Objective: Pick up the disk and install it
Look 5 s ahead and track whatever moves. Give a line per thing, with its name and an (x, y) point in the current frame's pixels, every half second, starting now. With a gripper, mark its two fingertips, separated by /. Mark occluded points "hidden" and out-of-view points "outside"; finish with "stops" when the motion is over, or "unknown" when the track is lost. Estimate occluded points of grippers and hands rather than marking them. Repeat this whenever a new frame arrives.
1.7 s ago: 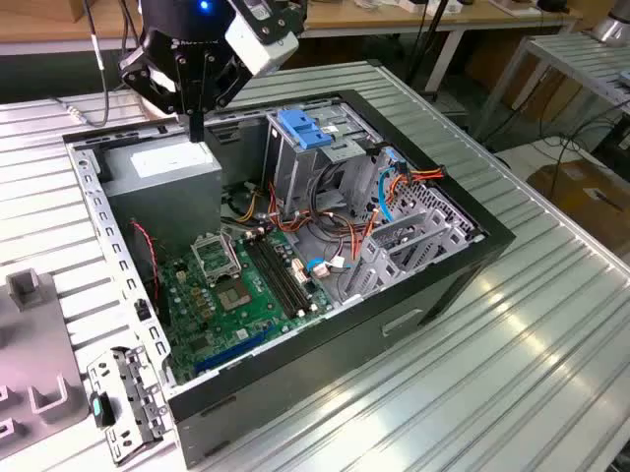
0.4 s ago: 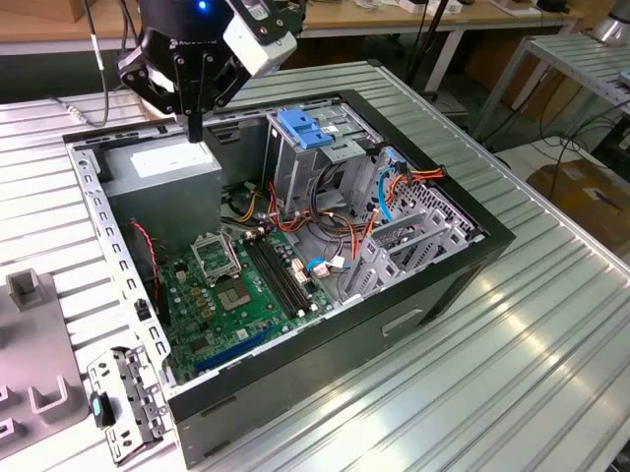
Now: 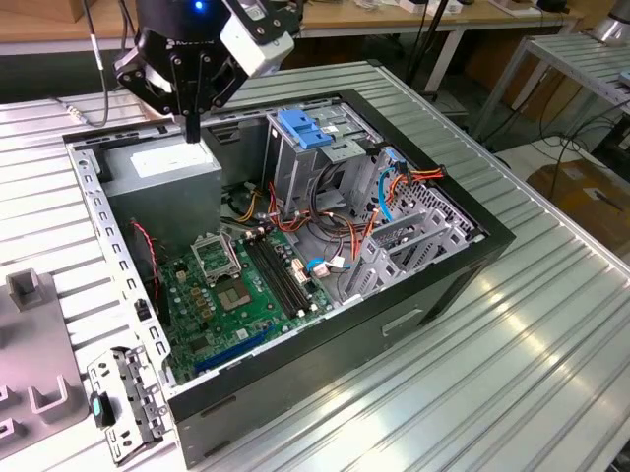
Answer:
gripper: (196, 141)/(195, 141) (193, 142)/(193, 142) (190, 142)/(190, 143) (188, 143)/(187, 143) (185, 144)/(185, 144) (183, 144)/(182, 144) (180, 145)/(180, 145) (178, 145)/(177, 145) (175, 146)/(174, 146) (171, 147)/(170, 147) (168, 147)/(167, 148)

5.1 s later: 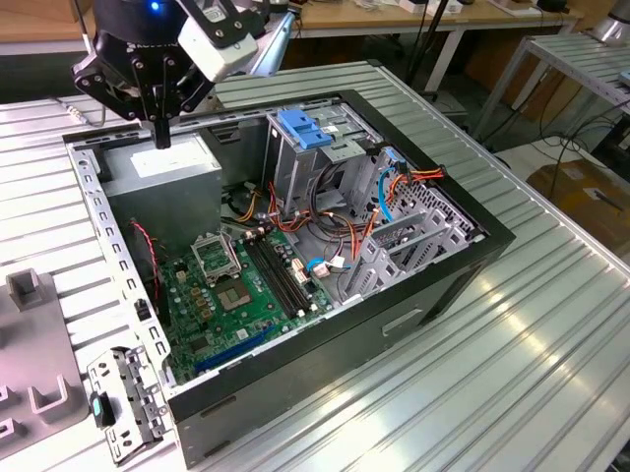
gripper: (167, 148)/(167, 148) (164, 148)/(163, 148) (159, 149)/(159, 149) (156, 150)/(155, 150) (151, 151)/(150, 151) (147, 152)/(146, 152) (143, 153)/(142, 153) (138, 154)/(138, 154) (134, 155)/(133, 155) (130, 156)/(129, 156) (126, 157)/(125, 157)

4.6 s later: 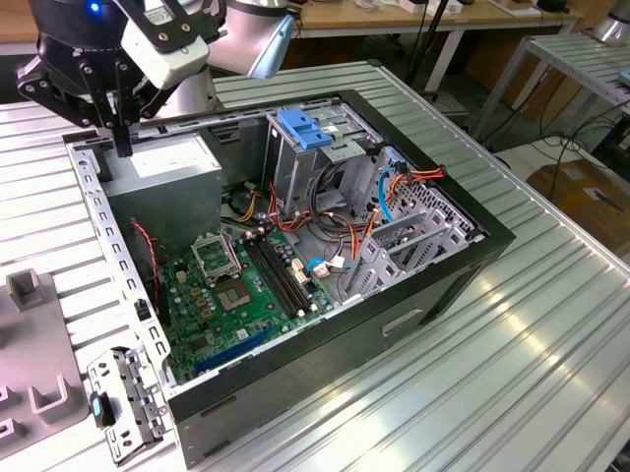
gripper: (129, 156)/(129, 156) (124, 157)/(124, 157) (119, 158)/(118, 158) (114, 159)/(114, 159) (110, 160)/(109, 160) (105, 161)/(105, 161) (102, 162)/(102, 162) (99, 163)/(98, 163) (95, 163)/(94, 164) (92, 164)/(91, 164) (89, 165)/(88, 165)

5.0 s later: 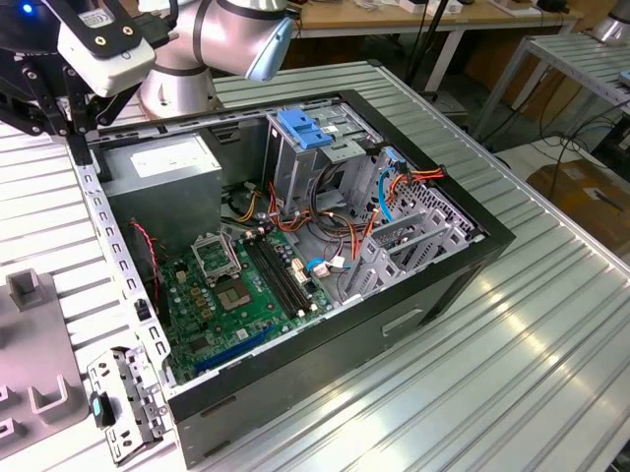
gripper: (89, 165)/(88, 165) (84, 166)/(83, 166) (80, 167)/(79, 167) (75, 168)/(75, 168) (70, 169)/(70, 169) (66, 170)/(66, 170) (62, 171)/(61, 171) (55, 172)/(54, 173) (52, 173)/(51, 173) stops

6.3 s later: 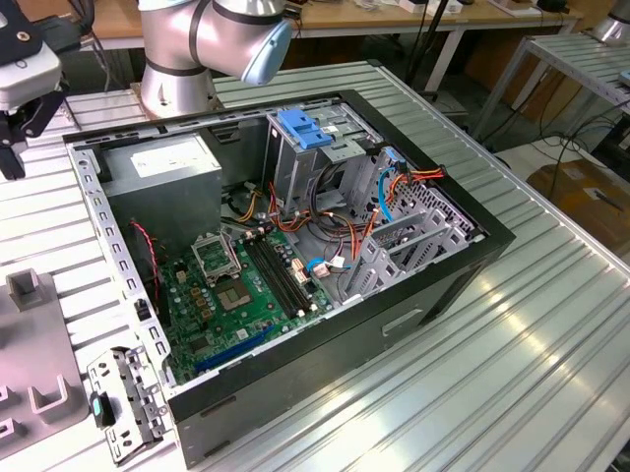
gripper: (24, 179)/(23, 179) (11, 182)/(10, 182) (0, 185)/outside outside outside outside outside outside outside outside outside

